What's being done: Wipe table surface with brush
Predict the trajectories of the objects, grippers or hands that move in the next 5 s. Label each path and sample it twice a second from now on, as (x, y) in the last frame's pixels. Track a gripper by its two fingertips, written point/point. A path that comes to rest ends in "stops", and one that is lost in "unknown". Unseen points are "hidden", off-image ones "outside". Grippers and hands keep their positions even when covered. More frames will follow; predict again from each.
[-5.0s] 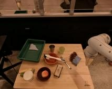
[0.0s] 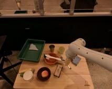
robot's right gripper: (66, 65)/(65, 53) (62, 65)/(63, 54) (59, 65)/(60, 54) (57, 65)/(58, 54) (55, 65)/(57, 55) (55, 66)/(57, 56) (55, 66)/(57, 56) (54, 65)/(56, 54) (52, 64)/(54, 54) (51, 63)/(52, 55) (51, 63)/(52, 55)

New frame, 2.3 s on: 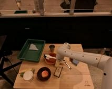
robot's right gripper: (56, 66)/(57, 56) (55, 67)/(57, 57) (54, 66)/(56, 55) (52, 64)/(54, 54) (51, 63)/(53, 54) (51, 63)/(52, 55) (51, 63)/(53, 55) (52, 62)/(53, 57) (52, 60)/(52, 59) (51, 59)/(51, 59) (51, 58)/(51, 58)

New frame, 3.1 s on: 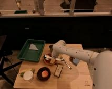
white dish brush: (53, 58) (54, 58) (54, 58) (54, 58) (54, 58) (55, 58) (55, 57) (55, 57) (56, 57) (56, 57) (57, 57)
robot's right gripper: (51, 63)/(53, 55) (52, 62)/(52, 58) (52, 60)/(52, 59) (51, 59)/(51, 58) (51, 58)/(51, 57) (51, 57)/(51, 57) (52, 58)/(53, 57) (53, 59)/(53, 58) (54, 59)/(54, 58) (55, 58)/(55, 58) (56, 58)/(56, 57)

